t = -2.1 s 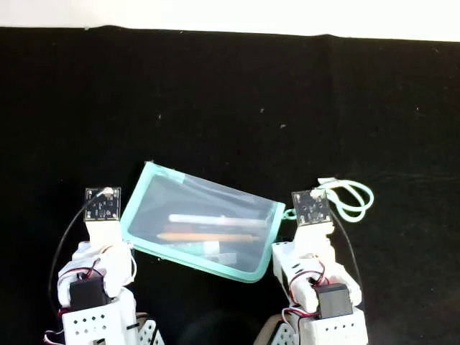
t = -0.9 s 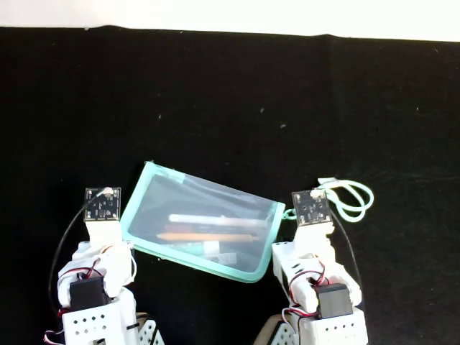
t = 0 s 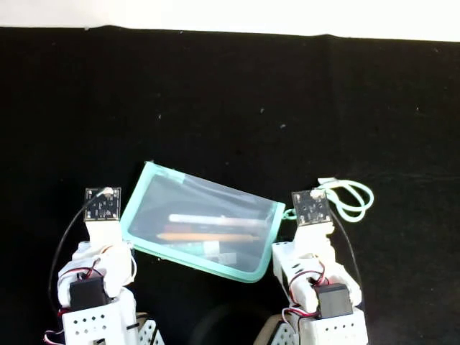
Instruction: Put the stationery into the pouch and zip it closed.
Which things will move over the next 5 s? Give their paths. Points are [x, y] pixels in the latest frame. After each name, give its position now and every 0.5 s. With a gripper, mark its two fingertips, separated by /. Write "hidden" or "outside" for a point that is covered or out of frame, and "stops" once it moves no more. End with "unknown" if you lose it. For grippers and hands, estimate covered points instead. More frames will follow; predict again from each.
translucent mint zipper pouch: [203, 221] [203, 221] [210, 211] [210, 211] [208, 209] [205, 208] stops
left gripper: [121, 230]/[115, 230] [121, 230]/[115, 230] [137, 220]/[131, 218] [137, 220]/[131, 218] [124, 207]/[118, 206] [108, 191]/[103, 190] [92, 183]/[87, 183] [96, 164]/[91, 164] [101, 173]/[96, 173] [108, 189]/[102, 189] [110, 198]/[103, 197]
right gripper: [295, 233]/[301, 232] [295, 233]/[301, 232] [294, 233]/[300, 232] [294, 233]/[300, 232] [291, 223]/[296, 222] [287, 210]/[292, 209] [290, 211]/[295, 210] [302, 198]/[307, 196] [314, 190]/[321, 189] [327, 185]/[334, 184] [348, 187]/[364, 189]

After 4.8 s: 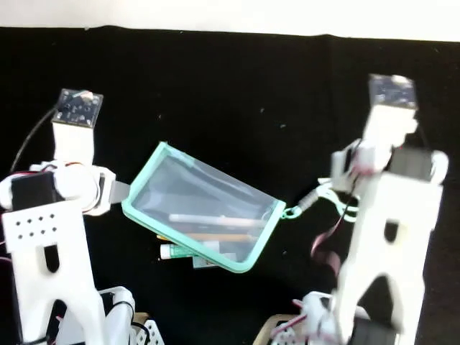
translucent mint zipper pouch: [204, 208] [204, 208] [204, 208] [204, 208] [204, 208] [204, 208] [204, 208] [211, 200] [220, 190] [228, 180] [216, 167]
left gripper: [109, 196]/[103, 195] [111, 203]/[104, 201] [111, 203]/[104, 201] [111, 203]/[104, 201] [111, 203]/[104, 201] [111, 203]/[104, 201] [111, 203]/[104, 201] [112, 202]/[105, 201] [113, 201]/[107, 200] [115, 201]/[108, 199] [123, 201]/[116, 199]
right gripper: [346, 184]/[356, 185] [351, 191]/[375, 196] [353, 203]/[384, 213] [349, 200]/[379, 210] [345, 196]/[375, 206] [348, 199]/[368, 206] [360, 203]/[368, 206] [356, 170]/[362, 172] [348, 128]/[354, 129] [340, 86]/[346, 87] [311, 33]/[318, 32]

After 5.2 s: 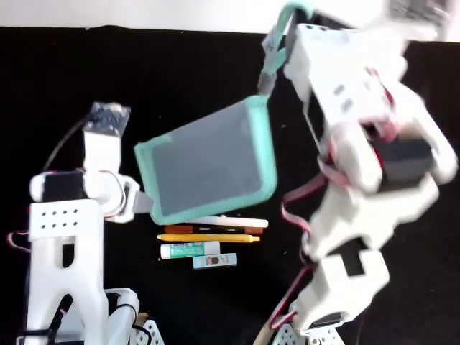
translucent mint zipper pouch: [208, 161] [195, 161] [181, 160] [163, 162] [124, 170] [118, 165] [116, 167] [133, 147] [133, 147] [135, 146] [138, 145]
white pen: [218, 221] [222, 218] [226, 215] [229, 212] stops
left gripper: [126, 201]/[120, 199] [126, 197]/[120, 196] [125, 193]/[119, 193] [115, 189]/[109, 190] [64, 182]/[58, 186] [42, 168]/[37, 172] [31, 150]/[23, 154] [47, 132]/[16, 136] [91, 124]/[42, 116] [101, 126]/[51, 112] [110, 128]/[60, 107]
right gripper: [298, 10]/[305, 9] [236, 25]/[244, 21] [174, 40]/[182, 34] [121, 53]/[129, 45] [106, 62]/[114, 53] [115, 55]/[123, 47] [142, 38]/[151, 31] [163, 27]/[172, 21] [163, 27]/[172, 22] [170, 26]/[179, 21] [178, 25]/[186, 20]

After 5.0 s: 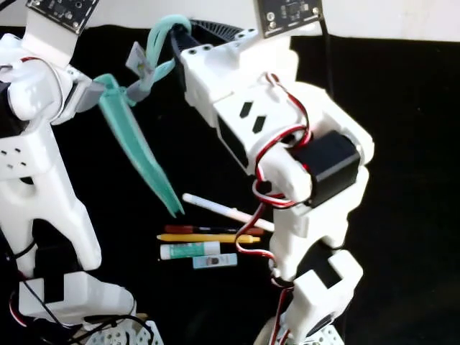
translucent mint zipper pouch: [138, 145] [137, 144] [138, 144] [139, 144] [137, 146] [135, 147] [124, 126] [117, 110] [107, 114] stops
left gripper: [110, 128]/[60, 107] [109, 128]/[59, 108] [118, 116]/[63, 95] [120, 108]/[70, 88] [111, 104]/[80, 91] [102, 101]/[91, 94] [84, 92]/[75, 91] [67, 86]/[60, 86] [54, 94]/[47, 95] stops
right gripper: [178, 25]/[186, 20] [178, 29]/[187, 24] [179, 32]/[187, 27] [179, 34]/[188, 29] [179, 34]/[188, 29] [179, 34]/[188, 29] [196, 35]/[205, 30] [225, 38]/[233, 32] [251, 38]/[259, 34] [265, 36]/[273, 32] [266, 42]/[274, 38]

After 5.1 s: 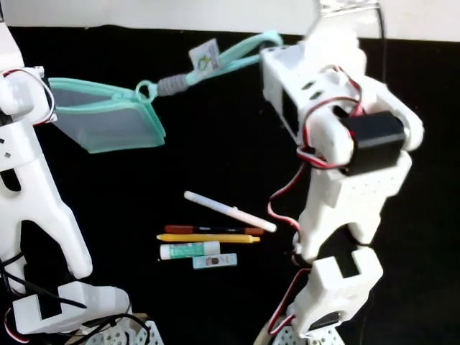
translucent mint zipper pouch: [105, 115] [100, 116] [109, 113] [121, 108] [128, 108] [129, 116] [128, 122] [126, 132] [123, 133] [119, 132] [115, 131]
left gripper: [51, 96]/[45, 97] [43, 98]/[37, 99] [55, 92]/[49, 95] [70, 85]/[65, 88] [77, 86]/[72, 91] [79, 97]/[73, 100] [82, 105]/[75, 107] [87, 104]/[80, 106] [85, 102]/[79, 105] [81, 100]/[75, 103] [78, 97]/[72, 102]
right gripper: [266, 43]/[274, 40] [211, 109]/[230, 102] [210, 133]/[238, 128] [225, 131]/[253, 130] [226, 130]/[250, 130] [231, 129]/[250, 129] [240, 126]/[253, 127] [240, 126]/[252, 127] [217, 140]/[230, 137] [189, 158]/[204, 150] [160, 175]/[178, 162]

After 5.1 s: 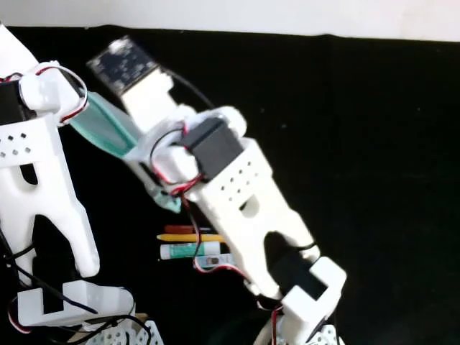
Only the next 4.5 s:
translucent mint zipper pouch: [114, 131] [114, 131] [114, 131] [114, 131] [114, 131] [114, 131] [114, 131] [114, 131] [116, 130] [123, 125]
left gripper: [77, 97]/[71, 101] [77, 97]/[71, 101] [77, 97]/[71, 101] [77, 97]/[71, 101] [77, 97]/[71, 101] [77, 97]/[71, 101] [77, 97]/[71, 101] [77, 97]/[71, 101] [80, 98]/[74, 101] [87, 100]/[80, 101]
right gripper: [155, 179]/[172, 165] [143, 185]/[162, 168] [140, 172]/[159, 155] [144, 176]/[163, 160] [145, 182]/[164, 165] [141, 178]/[159, 162] [137, 173]/[153, 159] [134, 168]/[147, 155] [141, 161]/[149, 153] [149, 154]/[156, 148]

